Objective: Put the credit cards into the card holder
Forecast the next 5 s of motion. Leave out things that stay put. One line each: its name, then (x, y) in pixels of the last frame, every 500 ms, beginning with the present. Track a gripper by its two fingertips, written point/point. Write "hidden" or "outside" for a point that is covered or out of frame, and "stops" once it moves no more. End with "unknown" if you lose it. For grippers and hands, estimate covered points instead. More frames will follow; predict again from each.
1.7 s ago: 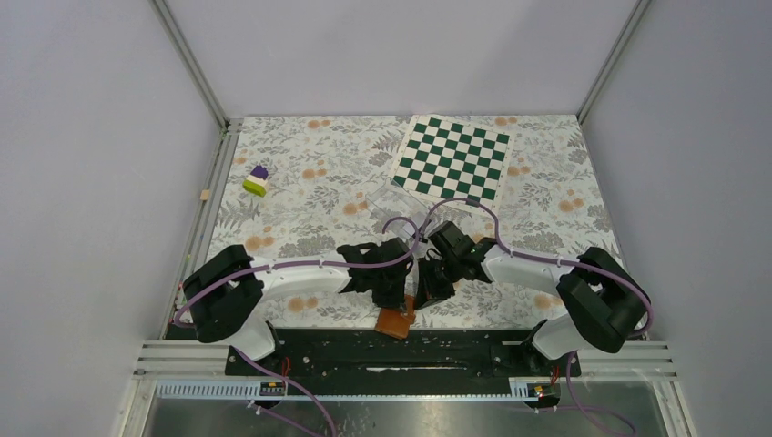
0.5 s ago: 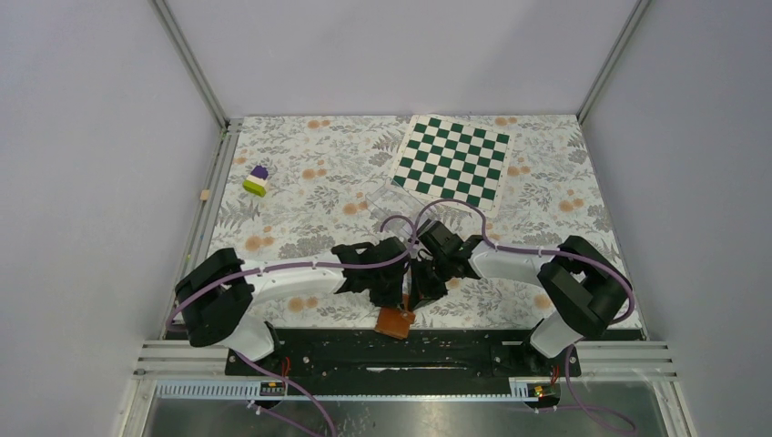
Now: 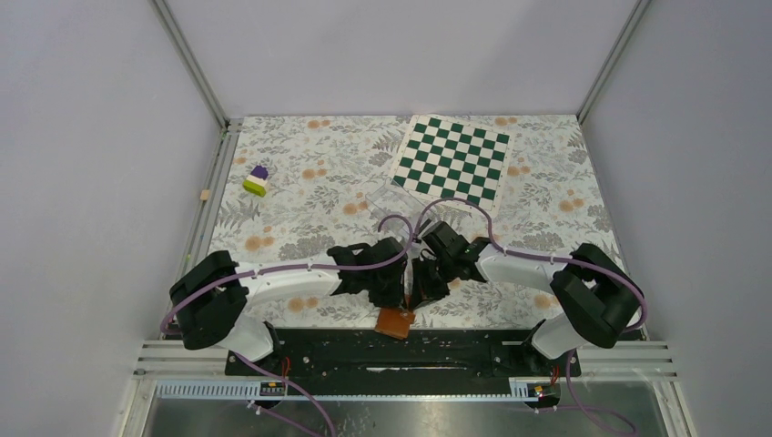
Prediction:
brown leather card holder: (396, 316) (396, 316) (393, 316) (390, 315) (389, 315) (387, 315) (385, 314) (382, 311) (380, 304) stops
robot's left gripper: (400, 307)/(405, 307) (404, 311)/(406, 311) (402, 312)/(402, 312) (397, 312)/(398, 312) (396, 311)/(397, 311) (392, 309)/(392, 309) (389, 308)/(390, 308) (388, 307)/(388, 307) (385, 298)/(386, 298) stops
robot's right gripper: (410, 307)/(410, 307) (414, 317)/(414, 317) (413, 315)/(413, 315) (405, 306)/(405, 306) (402, 302)/(402, 302) (401, 302)/(401, 302) (400, 302)/(400, 302) (400, 302)/(400, 302) (395, 296)/(398, 295) (394, 297)/(394, 297) (391, 303)/(391, 303)

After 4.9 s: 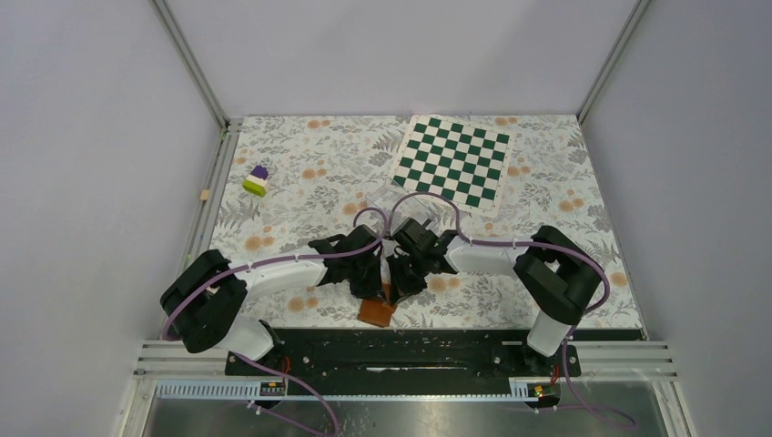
robot's left gripper: (384, 298)/(385, 298) (377, 293)/(385, 291) (363, 302)/(371, 299) (373, 301)/(379, 298) (378, 300)/(379, 300) (373, 301)/(373, 301) stops
robot's right gripper: (391, 303)/(391, 303) (386, 303)/(386, 303) (385, 302)/(385, 302) (383, 302)/(383, 302) (383, 302)/(383, 302) (383, 302)/(383, 302) (374, 288)/(374, 288) (378, 293)/(378, 293) stops

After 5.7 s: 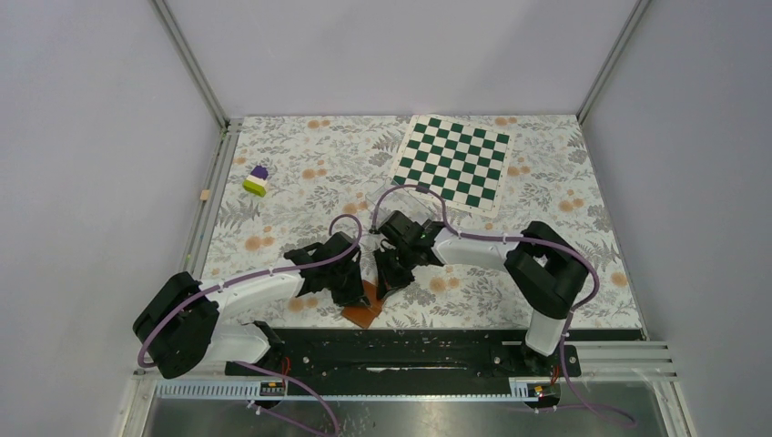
robot's right gripper: (379, 298)/(379, 298) (375, 304)/(375, 304) (373, 308)/(373, 308) (373, 308)/(373, 308) (373, 309)/(373, 309) (372, 309)/(372, 309) (372, 310)/(372, 310) (372, 311)/(372, 311) (372, 313)/(372, 313) (369, 297)/(370, 296) (377, 288)/(379, 288)

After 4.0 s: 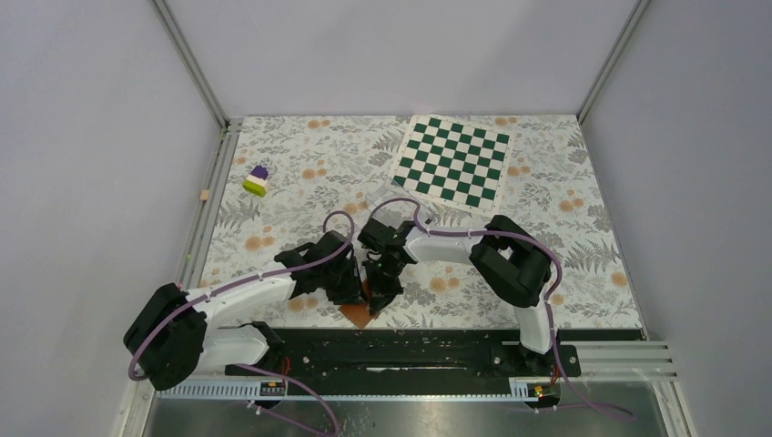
robot's left gripper: (360, 301)/(367, 300) (357, 297)/(363, 295) (361, 297)/(366, 296) (362, 299)/(364, 298) (363, 299)/(364, 299) (360, 298)/(360, 298) (357, 296)/(361, 295) (351, 271)/(362, 261) (285, 212)/(309, 201) (261, 220)/(293, 213) (263, 207)/(297, 203)
robot's right gripper: (372, 313)/(372, 313) (369, 295)/(371, 295) (377, 288)/(379, 288) (375, 290)/(377, 290) (371, 289)/(372, 289) (369, 292)/(371, 292) (369, 293)/(371, 292) (380, 276)/(405, 273) (476, 230)/(509, 236) (505, 224)/(538, 227) (517, 207)/(550, 216)

